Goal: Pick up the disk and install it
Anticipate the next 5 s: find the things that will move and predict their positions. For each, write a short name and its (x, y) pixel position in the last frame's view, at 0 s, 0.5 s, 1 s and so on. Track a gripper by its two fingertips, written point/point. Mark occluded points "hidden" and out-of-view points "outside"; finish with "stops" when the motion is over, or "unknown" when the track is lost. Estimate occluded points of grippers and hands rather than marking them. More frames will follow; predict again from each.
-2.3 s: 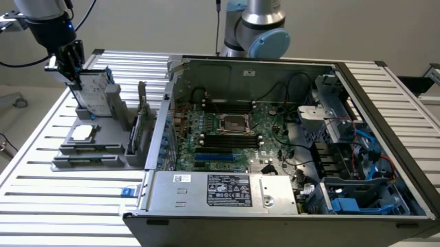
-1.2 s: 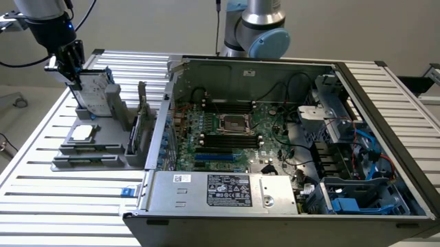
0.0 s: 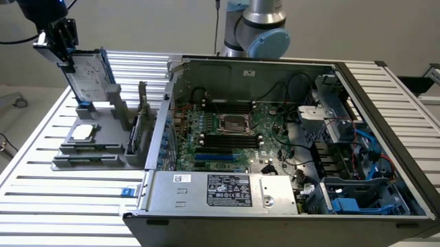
hard disk in blue caddy: (91, 78) (90, 69) (94, 61) (100, 52) (107, 43) (113, 35) (121, 26) (131, 18) (140, 11) (150, 5) (161, 3)
gripper: (75, 68)/(71, 73) (72, 60)/(68, 65) (76, 51)/(72, 56) (82, 42)/(78, 47) (89, 33)/(85, 37) (95, 22)/(92, 27) (103, 12)/(99, 16) (111, 2)/(108, 6) outside outside outside

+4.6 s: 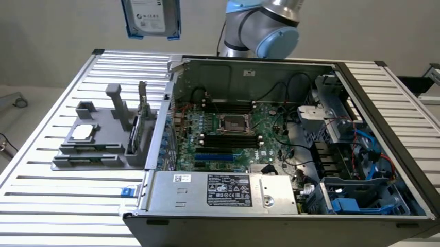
hard disk in blue caddy: (152, 3) (163, 3) (173, 2) (184, 2) (195, 1) (206, 1) (217, 3) (229, 4) (240, 5) (252, 8) (262, 12)

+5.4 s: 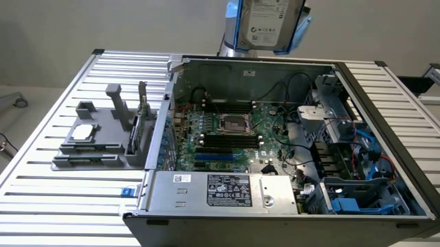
hard disk in blue caddy: (270, 15) (278, 19) (286, 24) (295, 30) (304, 36) (313, 41) (324, 48) (334, 55) (342, 64) (351, 74) (360, 83)
gripper: outside outside outside/(271, 3) (276, 3)/(279, 8) (284, 8)/(288, 15) (292, 15)/(297, 22) (301, 22)/(306, 30) (310, 30)/(315, 38) (319, 37)/(325, 46) (329, 47)/(336, 56) (338, 55)/(345, 66)

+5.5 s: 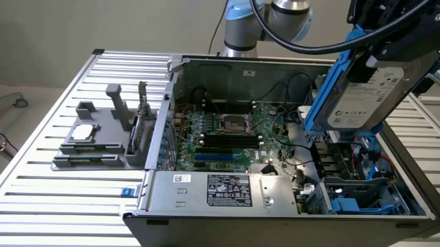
hard disk in blue caddy: (368, 92) (373, 97) (378, 102) (384, 105) (393, 111) (399, 117) (403, 125) (404, 134) (405, 140) (405, 144) (406, 149)
gripper: (345, 63)/(353, 74) (350, 68)/(359, 79) (355, 71)/(364, 83) (361, 73)/(372, 86) (370, 78)/(381, 91) (379, 83)/(390, 97) (382, 90)/(394, 105) (383, 102)/(395, 117) (386, 113)/(398, 128) (391, 122)/(403, 138) (391, 123)/(403, 139)

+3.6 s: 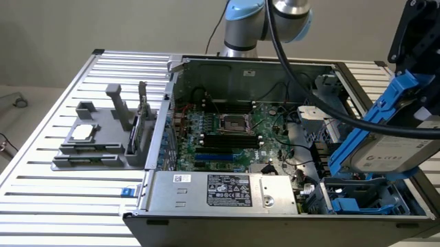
hard disk in blue caddy: (404, 136) (405, 140) (406, 145) (406, 150) (407, 154) (407, 155) (407, 155) (406, 156) (402, 158) (398, 161) (394, 159)
gripper: (383, 104)/(395, 119) (387, 115)/(399, 130) (391, 123)/(403, 139) (391, 123)/(403, 139) (391, 123)/(403, 139) (391, 123)/(403, 139) (391, 123)/(403, 139) (391, 123)/(403, 140) (385, 127)/(396, 143) (381, 131)/(391, 147) (376, 128)/(386, 143)

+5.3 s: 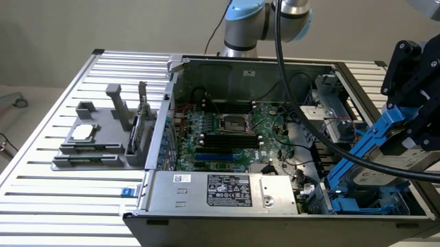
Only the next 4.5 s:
hard disk in blue caddy: (394, 158) (393, 161) (391, 164) (390, 165) (389, 165) stops
gripper: (378, 128)/(388, 143) (377, 132)/(386, 147) (375, 135)/(384, 150) (373, 136)/(383, 151) (373, 137)/(382, 152) stops

